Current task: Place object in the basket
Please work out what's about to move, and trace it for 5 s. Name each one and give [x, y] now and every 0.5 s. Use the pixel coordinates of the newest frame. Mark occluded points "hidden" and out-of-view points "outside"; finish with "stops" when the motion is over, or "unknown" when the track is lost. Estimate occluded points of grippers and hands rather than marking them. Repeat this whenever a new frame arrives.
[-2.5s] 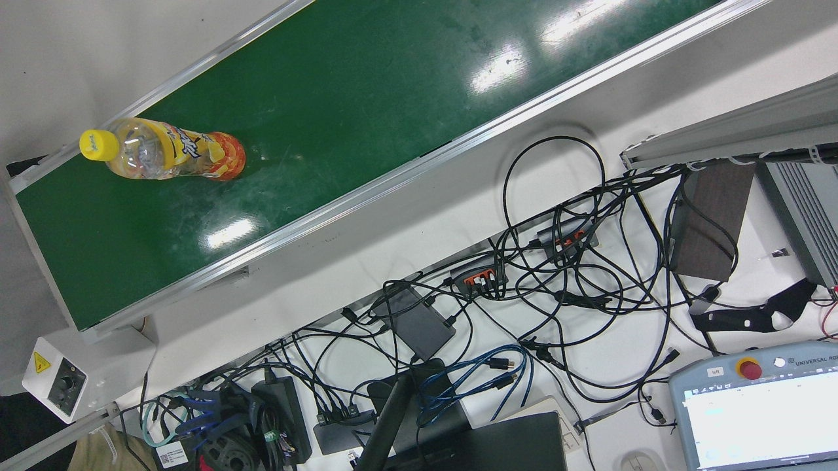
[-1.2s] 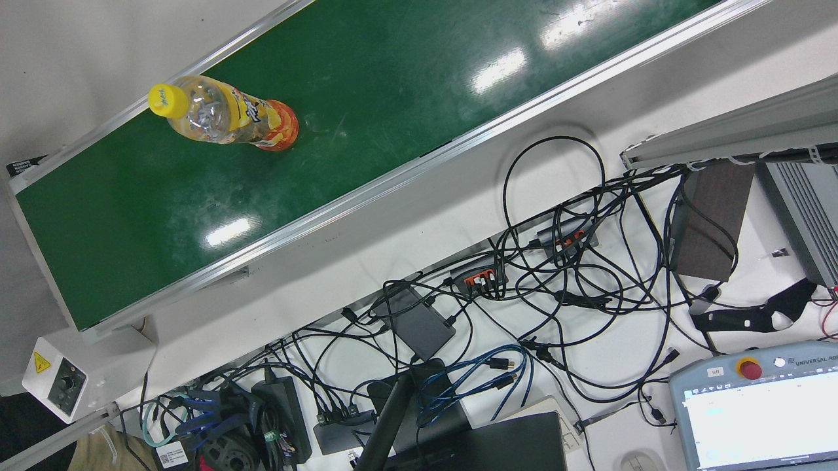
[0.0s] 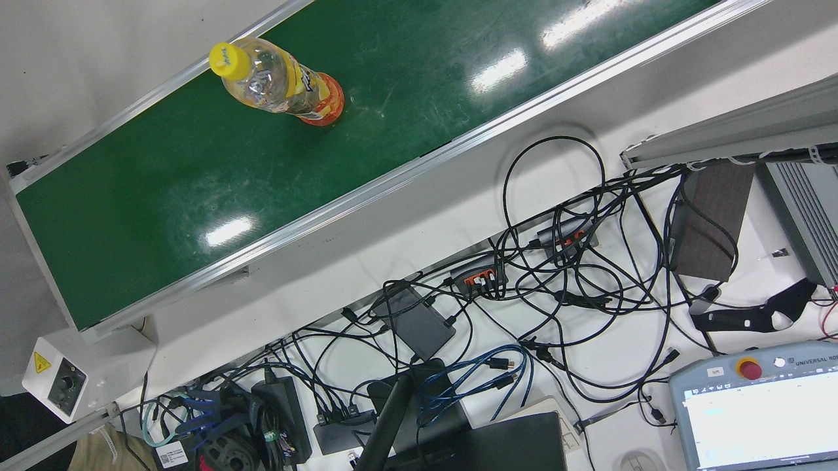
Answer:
iced tea bottle with yellow cap: [280, 82] [305, 67] [331, 52] [350, 42] [379, 27] [408, 12] [433, 3] [452, 0] hidden hidden hidden

